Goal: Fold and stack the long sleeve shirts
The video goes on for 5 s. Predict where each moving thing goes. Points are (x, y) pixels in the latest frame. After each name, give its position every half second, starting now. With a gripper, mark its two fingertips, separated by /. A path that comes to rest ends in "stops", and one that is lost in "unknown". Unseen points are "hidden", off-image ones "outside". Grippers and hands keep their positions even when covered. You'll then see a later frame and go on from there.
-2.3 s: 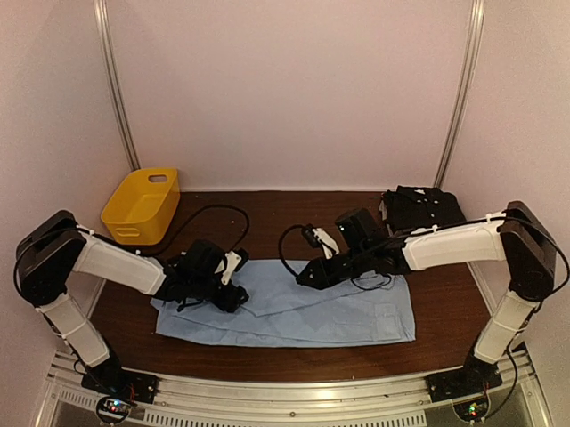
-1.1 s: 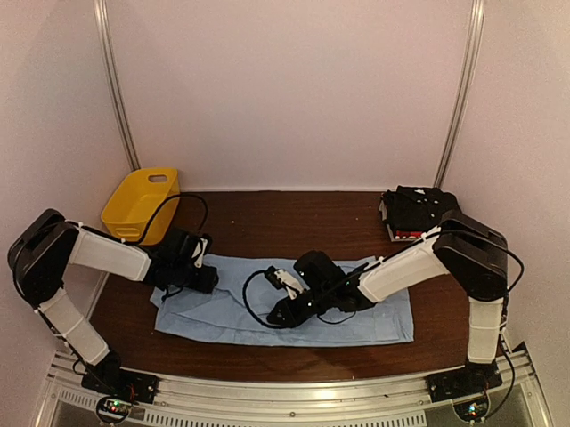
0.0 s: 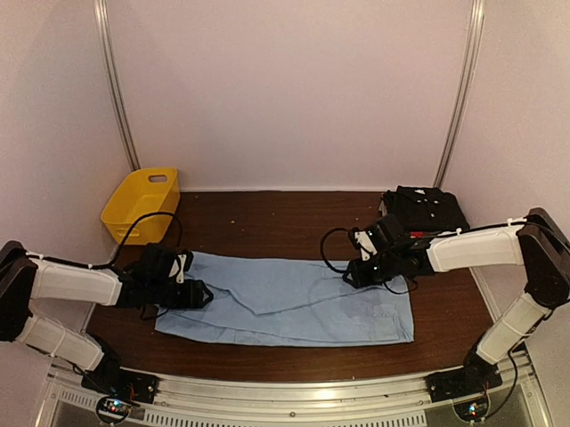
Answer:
light blue button-up shirt: (286, 302) (300, 289) (308, 280) (303, 280) (295, 290) (290, 294) (289, 294) (289, 294) (295, 295) (287, 303) (272, 307)
robot's left gripper: (193, 298)/(212, 296) (215, 274)/(232, 273) (230, 235)/(247, 237) (237, 211)/(254, 213) (236, 241)/(251, 242) (257, 230)/(268, 231) (251, 239)/(264, 239) (251, 244)/(263, 244) (264, 242)/(273, 244) (277, 236)/(288, 238) (246, 213)/(262, 216)
robot's right gripper: (343, 279)/(352, 277) (363, 270)/(376, 270) (370, 275)/(384, 275) (359, 295)/(372, 295) (344, 316)/(356, 315) (338, 317)/(351, 315) (338, 317)/(351, 315) (319, 289)/(334, 285) (303, 292)/(317, 285) (302, 298)/(315, 295) (270, 307)/(284, 304)

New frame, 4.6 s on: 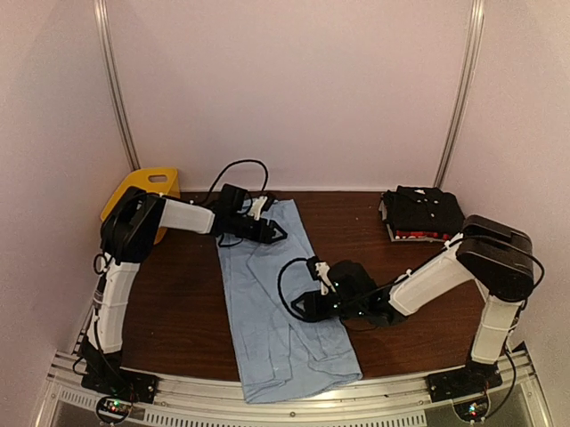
light blue button-up shirt: (282, 306) (267, 308) (268, 307) (269, 302) (275, 292) (279, 284) (281, 282) stops
robot's left gripper: (275, 234)/(286, 237) (237, 217)/(255, 220) (227, 255)/(243, 256) (240, 253)/(254, 254) (261, 236)/(274, 237) (262, 235)/(275, 235) (242, 235)/(257, 236) (216, 254)/(237, 260) (179, 250)/(207, 250) (174, 260)/(200, 261) (179, 274)/(204, 275)
robot's right gripper: (292, 306)/(304, 304) (266, 290)/(280, 287) (272, 246)/(284, 246) (286, 246)/(296, 248) (310, 234)/(321, 237) (313, 223)/(323, 225) (313, 212)/(323, 213) (333, 214)/(358, 211) (362, 220)/(393, 214) (350, 290)/(374, 277) (309, 361)/(331, 331)

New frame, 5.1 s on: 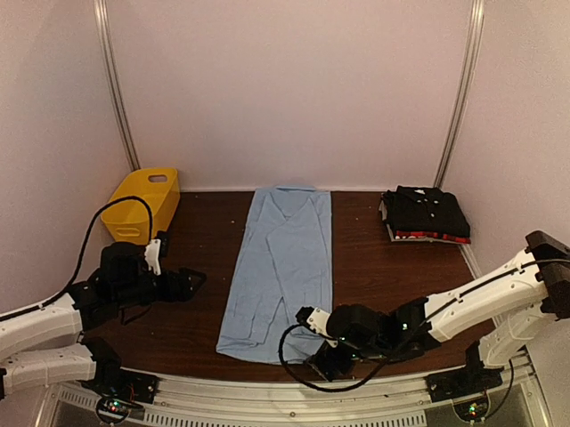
light blue button-up shirt: (282, 280) (282, 280) (290, 281) (292, 282) (293, 282) (294, 285) (293, 287) (293, 270) (293, 258) stops
robot's left gripper: (180, 276)/(205, 277) (189, 282)/(211, 286) (217, 302)/(235, 319) (247, 335)/(259, 364) (250, 343)/(260, 366) (259, 355)/(260, 356) (257, 369)/(258, 370) (253, 295)/(254, 296) (255, 254)/(256, 255) (247, 255)/(256, 259) (238, 234)/(256, 239)
robot's right gripper: (305, 363)/(327, 334) (310, 359)/(319, 345) (333, 347)/(333, 347) (339, 343)/(340, 343) (341, 344)/(342, 344) (344, 345)/(344, 345) (346, 362)/(347, 362) (339, 290)/(339, 290) (328, 253)/(329, 253) (322, 244)/(332, 239) (325, 249)/(336, 245)

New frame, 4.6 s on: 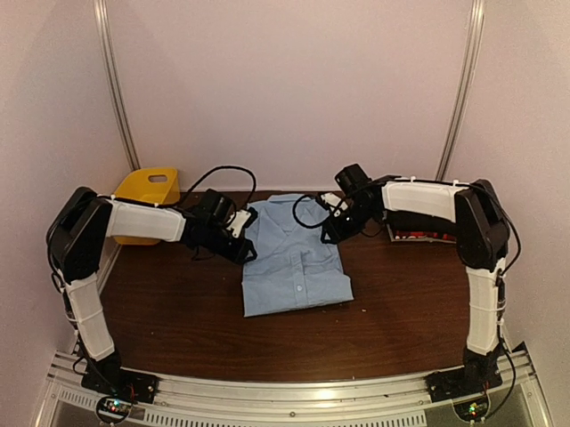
light blue button-up shirt: (293, 257) (294, 258) (295, 259) (297, 266) (300, 275) (302, 282) (302, 282) (303, 284) (308, 292) (311, 300) (313, 299)
robot's left gripper: (245, 252)/(255, 257) (244, 239)/(261, 244) (270, 291)/(282, 296) (270, 298)/(284, 305) (248, 309)/(266, 322) (228, 287)/(257, 302) (229, 290)/(257, 306) (233, 296)/(259, 315) (247, 321)/(261, 347) (258, 342)/(268, 374) (263, 338)/(271, 360)
robot's right gripper: (324, 241)/(335, 236) (321, 262)/(332, 257) (323, 290)/(333, 286) (322, 300)/(333, 294) (323, 332)/(345, 319) (325, 346)/(343, 327) (324, 356)/(337, 337) (329, 347)/(332, 343) (340, 363)/(341, 363) (346, 366)/(346, 365) (347, 364)/(347, 363)

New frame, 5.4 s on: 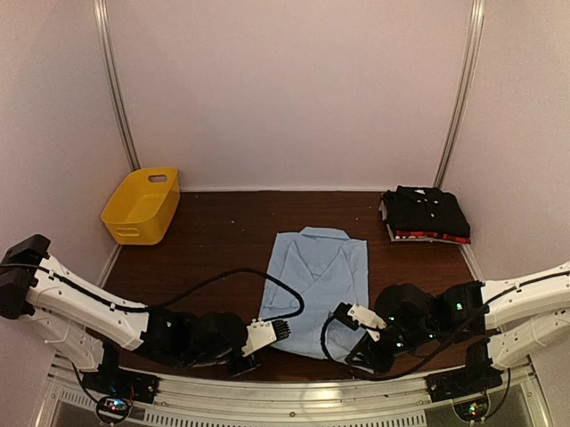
light blue button-up shirt: (315, 297) (317, 295) (317, 296) (313, 305) (309, 313) (312, 303) (315, 294) (318, 283) (317, 274) (312, 270) (307, 269)
robot's left gripper: (266, 342)/(267, 343) (271, 338)/(272, 340) (271, 342)/(271, 343) (259, 361)/(260, 362) (262, 353)/(262, 354) (267, 299)/(267, 299) (277, 277)/(278, 278) (280, 259)/(282, 261) (280, 247)/(280, 247) (275, 239)/(275, 239) (268, 250)/(269, 250)
robot's right gripper: (347, 362)/(350, 358) (331, 367)/(350, 341) (342, 369)/(357, 347) (344, 379)/(345, 377) (340, 369)/(342, 365) (345, 314)/(352, 309) (352, 293)/(353, 293) (357, 280)/(357, 280) (351, 261)/(353, 262) (344, 254)/(345, 254) (343, 272)/(343, 272)

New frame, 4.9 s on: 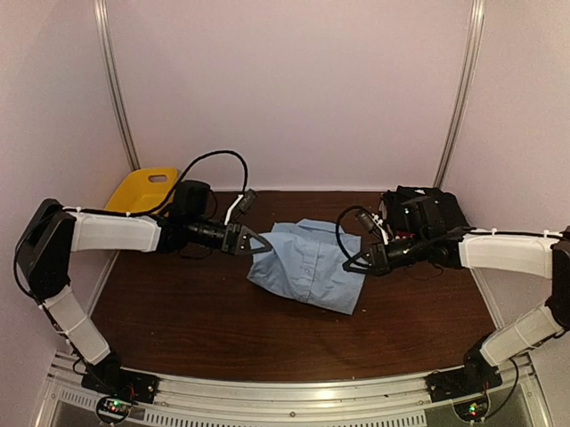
light blue button-up shirt: (308, 266) (302, 291) (300, 308) (299, 303) (296, 298) stops
robot's left gripper: (271, 248)/(271, 248) (249, 290)/(250, 291) (258, 276)/(258, 277) (261, 265)/(261, 265) (269, 259)/(270, 259) (270, 262)/(274, 261) (262, 263)/(271, 262) (251, 245)/(262, 245) (246, 238)/(257, 239) (259, 295)/(269, 296) (257, 292)/(267, 294)
robot's right gripper: (344, 268)/(344, 268) (344, 312)/(344, 311) (345, 296)/(346, 296) (345, 279)/(346, 279) (344, 282)/(344, 282) (345, 280)/(347, 281) (349, 278)/(353, 278) (358, 259)/(362, 259) (316, 287)/(320, 286) (311, 321)/(315, 320) (317, 321)/(320, 321)

